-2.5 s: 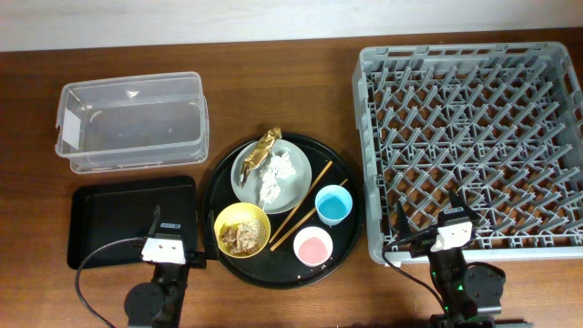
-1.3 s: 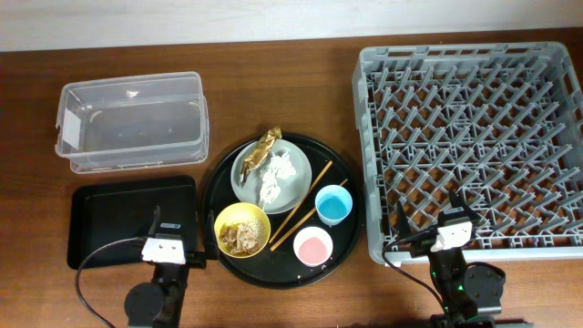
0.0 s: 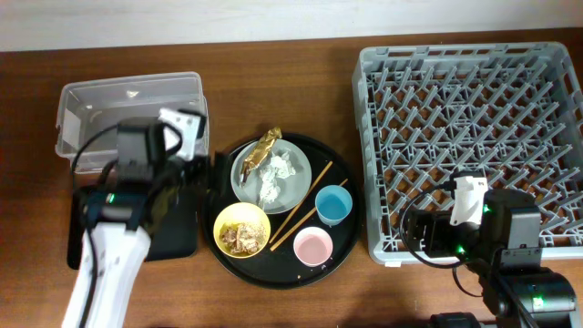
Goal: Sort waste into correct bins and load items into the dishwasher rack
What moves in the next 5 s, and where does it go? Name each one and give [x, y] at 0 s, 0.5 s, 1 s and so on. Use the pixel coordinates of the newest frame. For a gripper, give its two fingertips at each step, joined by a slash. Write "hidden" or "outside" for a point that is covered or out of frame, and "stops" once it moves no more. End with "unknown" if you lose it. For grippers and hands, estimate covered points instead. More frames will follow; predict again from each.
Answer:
gold foil wrapper: [261, 152] [261, 153] [220, 126] [162, 91] [167, 108] [169, 118] stops
long crumpled white tissue: [268, 188] [268, 188] [268, 188] [268, 188] [268, 188] [236, 174] [155, 138] [148, 137] [148, 137] hidden [148, 137]
small crumpled white tissue: [281, 165] [281, 165] [281, 165] [281, 165] [281, 165] [281, 165] [281, 165] [283, 167] hidden hidden [168, 139]
robot's left gripper: [185, 151]/[230, 159] [247, 147]/[273, 161] [250, 148]/[250, 148] [140, 114]/[165, 104] [239, 157]/[267, 163] [265, 190]/[265, 190] [145, 111]/[165, 109] [266, 153]/[286, 160] [232, 114]/[232, 114] [160, 144]/[191, 143] [260, 226]/[283, 228]

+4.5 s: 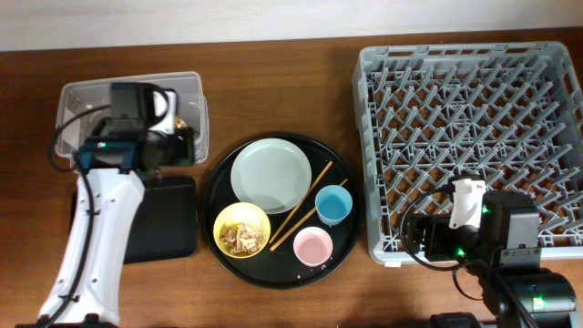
yellow bowl: [242, 230] [242, 231] [206, 205] [173, 186] [157, 191] [158, 182] [217, 165] [281, 162] [292, 170] stops
rice and food scraps: [241, 237] [241, 239] [203, 215] [170, 202] [162, 226] stops
pink cup: [312, 246] [312, 246] [306, 251] [302, 254] [302, 254] [302, 254] [302, 254] [302, 254] [302, 254] [299, 256] [309, 234]
blue cup: [333, 205] [333, 205] [333, 213] [333, 219] stops
robot's left gripper: [160, 144]/[191, 143] [260, 226]/[283, 228] [262, 226]/[262, 226] [189, 185]/[189, 185] [150, 185]/[150, 185] [143, 184]/[143, 184] [169, 178]/[169, 178] [292, 167]/[292, 167] [275, 180]/[292, 186] [280, 249]/[287, 253] [277, 168]/[277, 168]
robot's right gripper: [400, 217]/[446, 216] [400, 219]/[446, 218] [400, 220]/[446, 218] [400, 220]/[446, 218] [400, 221]/[446, 220] [400, 221]/[446, 220] [400, 221]/[446, 220] [400, 221]/[446, 220] [400, 221]/[446, 220] [400, 222]/[446, 220] [385, 207]/[426, 201]

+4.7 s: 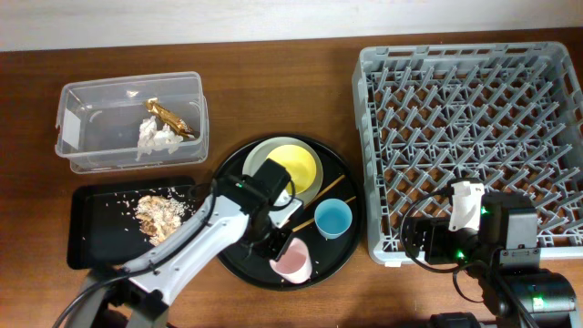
pink cup: [291, 261] [325, 209] [341, 181] [389, 168] [425, 164] [436, 173] [443, 178] stops
blue cup: [333, 219] [333, 219] [333, 219] [333, 219] [333, 219] [333, 219] [333, 219] [332, 217] [311, 178] [312, 162] [327, 167]
robot's left gripper: [282, 253]/[282, 253] [312, 174]/[312, 174] [333, 179]/[333, 179] [241, 162]/[254, 162] [199, 167]/[214, 165] [197, 168]/[215, 166] [283, 177]/[300, 185] [323, 214]/[323, 214] [288, 155]/[288, 155] [293, 158]/[293, 158] [295, 160]/[295, 160]
robot's right gripper: [400, 222]/[446, 220] [349, 202]/[370, 188] [339, 197]/[344, 180] [361, 185]/[379, 179] [450, 178]/[477, 184] [428, 175]/[469, 184] [431, 177]/[475, 188] [429, 188]/[474, 198] [366, 180]/[391, 170] [306, 185]/[309, 163] [304, 177]/[307, 160]

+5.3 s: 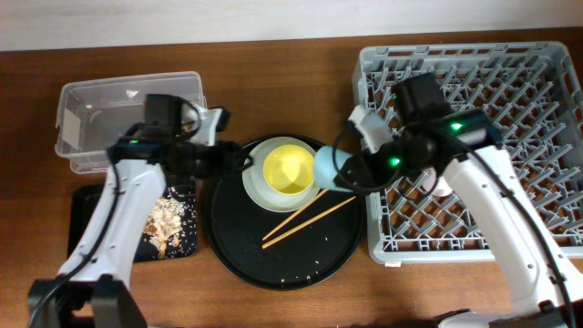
yellow bowl: [290, 169] [290, 169] [290, 169] [290, 169] [290, 169] [290, 169] [290, 169] [290, 169] [290, 169] [322, 124] [367, 64]
blue cup: [337, 170] [418, 167] [414, 176] [412, 179] [411, 175] [398, 181] [394, 186] stops
robot's left gripper: [243, 162]/[259, 161] [187, 167]/[208, 164] [187, 167]/[208, 164] [187, 168]/[208, 164] [187, 168]/[208, 165] [187, 168]/[208, 165] [186, 169]/[208, 165] [186, 169]/[208, 166] [186, 169]/[209, 166] [148, 184]/[182, 173] [147, 185]/[182, 174]
robot's right gripper: [337, 183]/[354, 172] [410, 177]/[434, 178] [392, 176]/[434, 180] [403, 183]/[431, 187] [413, 179]/[436, 182] [400, 171]/[435, 174] [377, 180]/[383, 180] [376, 193]/[380, 193] [371, 196]/[382, 196] [305, 168]/[336, 161] [332, 136]/[332, 136]

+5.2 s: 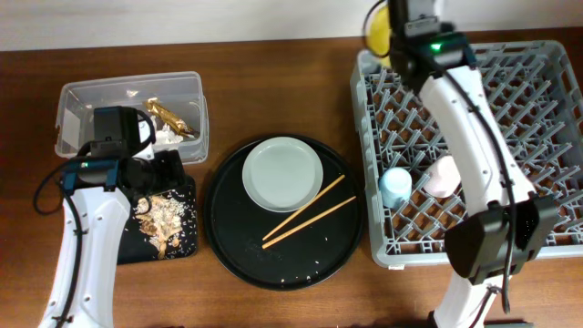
yellow bowl: [387, 36] [482, 74] hidden hidden hidden [441, 100] stops
grey plate: [282, 174] [282, 174] [282, 174] [278, 179] [331, 112] [378, 92] [388, 96] stops
round black tray: [284, 212] [284, 212] [284, 212] [284, 212] [284, 212] [284, 212] [284, 212] [284, 212] [281, 210] [275, 206] [274, 204]
robot's right gripper: [427, 36]/[428, 36] [490, 81]/[490, 81] [435, 110]/[441, 109] [307, 165]/[336, 160] [350, 107]/[350, 107] [429, 92]/[429, 92] [356, 136]/[401, 136] [306, 222]/[338, 228] [314, 210]/[335, 214] [313, 219]/[338, 222] [297, 192]/[324, 193]

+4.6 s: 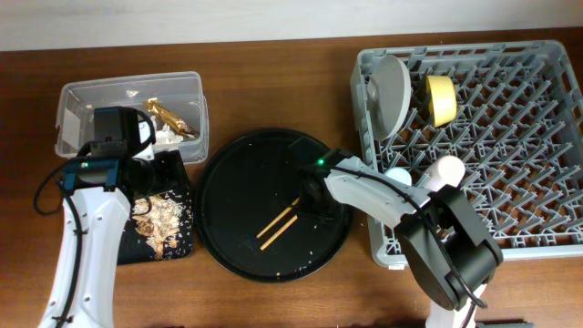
wooden chopstick: [297, 201] [298, 202] [303, 217] [296, 212] [296, 212] [298, 213] [331, 204] [427, 164] [416, 176] [412, 181] [412, 181]
wooden chopstick: [300, 213] [307, 221] [321, 230] [431, 175] [413, 187] stops
round black tray: [273, 205] [274, 204] [283, 240] [288, 239] [288, 239] [287, 239] stops
robot's left gripper: [146, 185]/[183, 173] [146, 185]/[183, 173] [146, 185]/[183, 173] [146, 185]/[183, 173] [146, 185]/[183, 173] [146, 185]/[183, 173] [146, 185]/[183, 173] [146, 185]/[183, 173] [170, 207]/[216, 203] [152, 220]/[204, 221] [153, 221]/[205, 221]
robot's right gripper: [309, 214]/[334, 218] [300, 202]/[328, 203] [322, 214]/[322, 214] [428, 153]/[429, 153] [378, 134]/[403, 130] [281, 210]/[303, 200] [312, 190]/[312, 190] [417, 154]/[432, 153] [422, 165]/[466, 172] [423, 213]/[471, 214] [397, 200]/[447, 185]

